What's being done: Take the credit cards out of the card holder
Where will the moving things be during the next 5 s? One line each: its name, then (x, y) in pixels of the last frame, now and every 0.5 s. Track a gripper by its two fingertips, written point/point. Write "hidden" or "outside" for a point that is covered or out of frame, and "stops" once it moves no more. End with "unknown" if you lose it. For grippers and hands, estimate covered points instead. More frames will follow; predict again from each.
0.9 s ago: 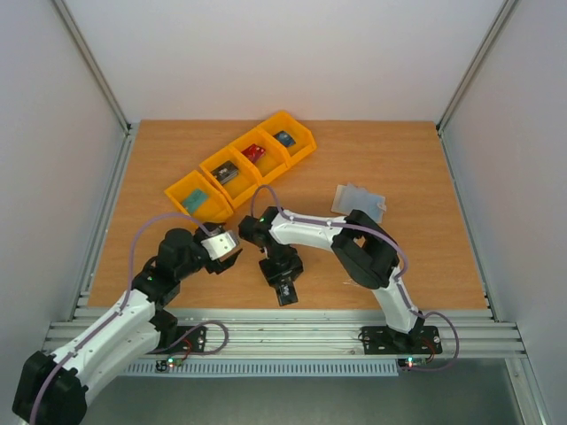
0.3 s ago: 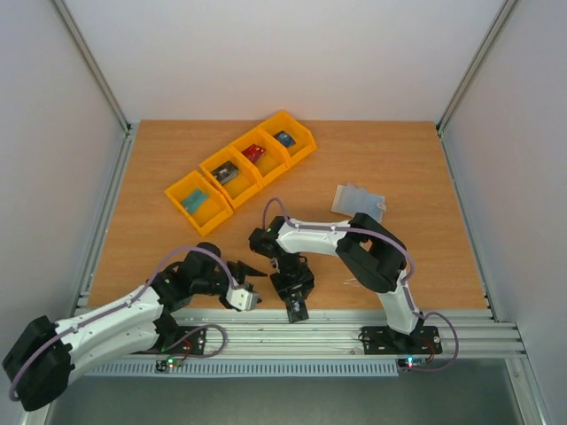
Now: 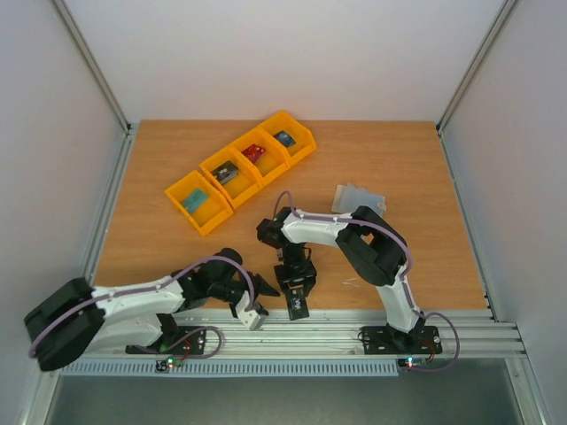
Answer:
black credit card: (297, 305) (298, 304) (298, 304) hidden hidden hidden (243, 150) (236, 160) (235, 165) (234, 170) (235, 174)
robot's left gripper: (280, 296)/(269, 313) (295, 307)/(283, 318) (298, 311)/(290, 316) (298, 311)/(298, 311) (308, 262)/(308, 262) (252, 182)/(252, 182) (242, 138)/(242, 138) (231, 150)/(231, 150) (229, 153)/(229, 153) (230, 164)/(230, 164) (231, 167)/(235, 173)
robot's right gripper: (289, 298)/(302, 291) (289, 297)/(302, 291) (290, 297)/(301, 292) (290, 294)/(302, 289) (291, 214)/(309, 206) (328, 190)/(360, 180) (341, 175)/(374, 163) (342, 176)/(374, 163) (342, 176)/(374, 163) (340, 178)/(371, 165) (339, 178)/(369, 165)

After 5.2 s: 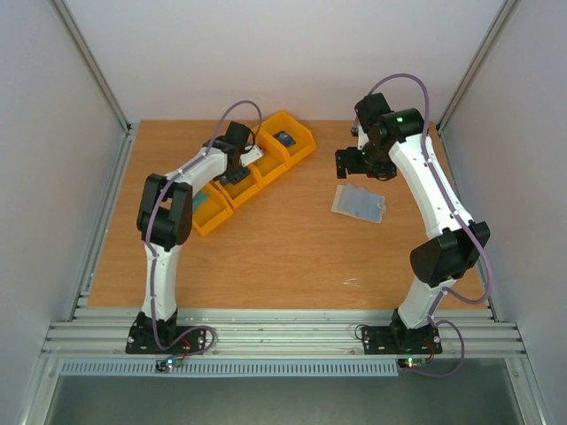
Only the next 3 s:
robot's left gripper: (231, 165)/(239, 175) (219, 125)/(245, 147) (152, 133)/(191, 140) (131, 198)/(167, 190) (146, 216)/(178, 209) (154, 201)/(185, 196) (160, 196)/(191, 193)
robot's right gripper: (338, 178)/(369, 165) (332, 168)/(363, 157) (371, 161)/(411, 155) (383, 187)/(419, 186) (375, 189)/(408, 183) (375, 200)/(406, 193) (375, 194)/(406, 187)

